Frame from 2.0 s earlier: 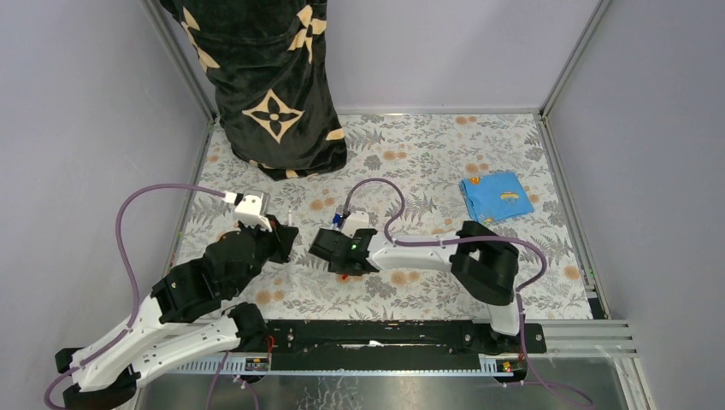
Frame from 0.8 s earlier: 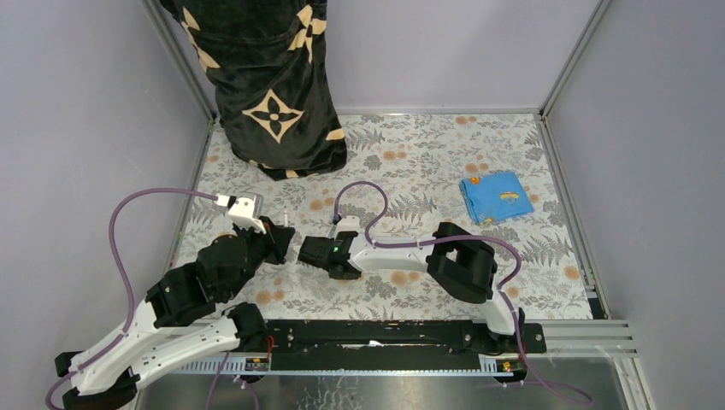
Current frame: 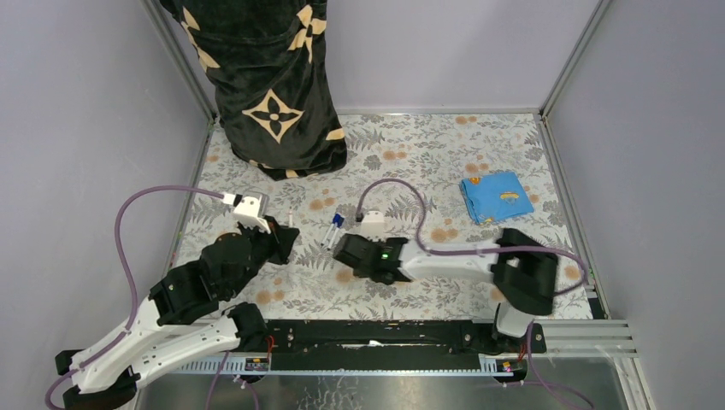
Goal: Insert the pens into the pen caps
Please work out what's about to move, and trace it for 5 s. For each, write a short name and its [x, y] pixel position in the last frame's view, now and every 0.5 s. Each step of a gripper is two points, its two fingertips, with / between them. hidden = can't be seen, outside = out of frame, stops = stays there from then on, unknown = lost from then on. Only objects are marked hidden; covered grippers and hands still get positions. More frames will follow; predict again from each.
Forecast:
white pen with red tip: [291, 228] [333, 233] [366, 246] [380, 259] [384, 260] [384, 258] [384, 257] [384, 256] [384, 255] [380, 253] [373, 250]
red pen cap: hidden [392, 230] [402, 223] [412, 221] [406, 226] [400, 229] [397, 231] [395, 232] [392, 233] [386, 233] [378, 230]
robot's left gripper: [297, 229]/[297, 229] [345, 237]/[345, 237] [374, 248]/[374, 248] [389, 264]/[389, 264] [392, 265]/[392, 266] [390, 262]/[390, 262] [391, 262]/[391, 262] [391, 262]/[391, 262] [390, 260]/[390, 261] [388, 258]/[388, 258] [380, 253]/[381, 254]
robot's right gripper: [360, 263]/[363, 263] [374, 228]/[377, 228] [399, 222]/[401, 221] [414, 217]/[415, 216] [404, 223]/[405, 221] [400, 226]/[401, 224] [397, 227]/[398, 225] [396, 228]/[397, 226] [393, 228]/[394, 226] [388, 230]/[389, 229] [378, 228]/[380, 226]

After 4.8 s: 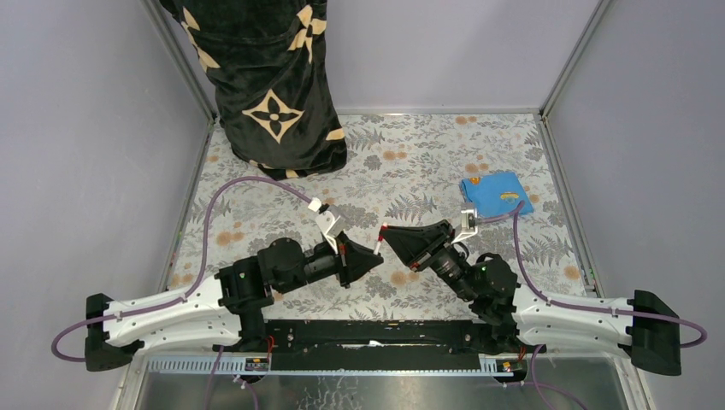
white pen with red tip: [376, 251] [369, 247] [367, 248] [368, 247] [368, 246] [370, 248] [371, 249] [372, 249] [371, 249] [367, 245] [362, 245]
robot's left gripper: [382, 255]/[383, 255] [376, 250]/[376, 251] [374, 253]/[375, 253] [375, 253]/[375, 253] [375, 252]/[375, 252] [377, 254]/[378, 255] [378, 256]/[379, 256] [379, 256]/[379, 256] [379, 256]/[379, 256] [375, 251]/[375, 251] [370, 247]/[370, 248]
robot's right gripper: [382, 229]/[383, 227] [372, 225]/[373, 223] [369, 231]/[371, 227] [367, 244]/[373, 230] [375, 236]/[387, 220] [371, 221]/[386, 210] [367, 224]/[379, 216] [368, 223]/[375, 219] [370, 223]/[372, 221] [363, 219]/[366, 217] [358, 221]/[360, 219]

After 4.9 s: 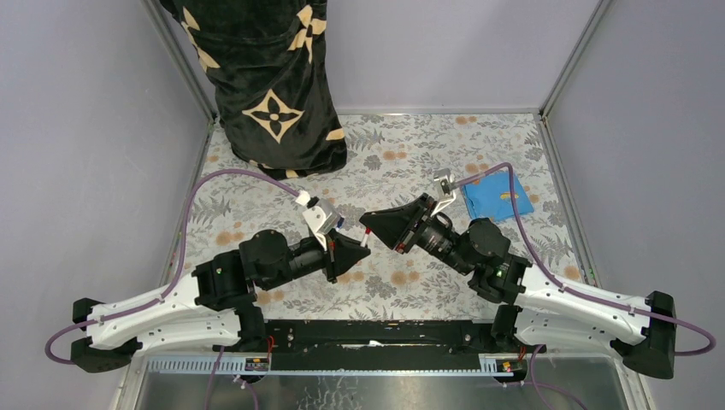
white pen with red tip: [362, 243] [359, 254] [352, 263] [363, 261] [364, 241] [358, 237] [365, 238] [362, 224] hidden hidden hidden
red pen cap: [368, 230] [365, 241] [358, 253] [369, 249] [369, 225] [359, 221] [369, 221] [368, 210] hidden hidden hidden
robot's left gripper: [370, 247]/[370, 247] [365, 256]/[365, 256] [352, 273]/[352, 273] [369, 263]/[369, 263] [379, 240]/[380, 241] [372, 248]/[372, 249] [376, 241]/[376, 242] [359, 234]/[359, 234] [350, 247]/[351, 247] [343, 242]/[343, 243] [341, 244]/[343, 245]
robot's right gripper: [359, 220]/[361, 218] [356, 234]/[358, 232] [346, 254]/[348, 252] [362, 240]/[366, 237] [379, 247]/[387, 233] [395, 256]/[405, 242] [390, 232]/[410, 226] [414, 250]/[435, 251] [416, 258]/[440, 260] [417, 264]/[443, 266] [417, 265]/[444, 267]

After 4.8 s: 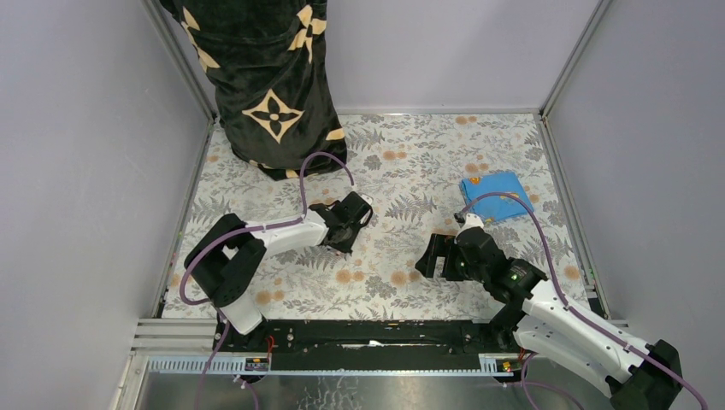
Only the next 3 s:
robot's left gripper: [342, 245]/[343, 245] [338, 242]/[344, 245] [338, 217]/[350, 221] [295, 203]/[316, 206] [264, 216]/[297, 217] [247, 219]/[280, 214] [244, 219]/[277, 214]
robot's right gripper: [417, 265]/[444, 267] [416, 267]/[443, 269] [417, 265]/[445, 267] [420, 253]/[448, 252] [432, 236]/[461, 229] [469, 237]/[501, 224] [476, 243]/[508, 231]

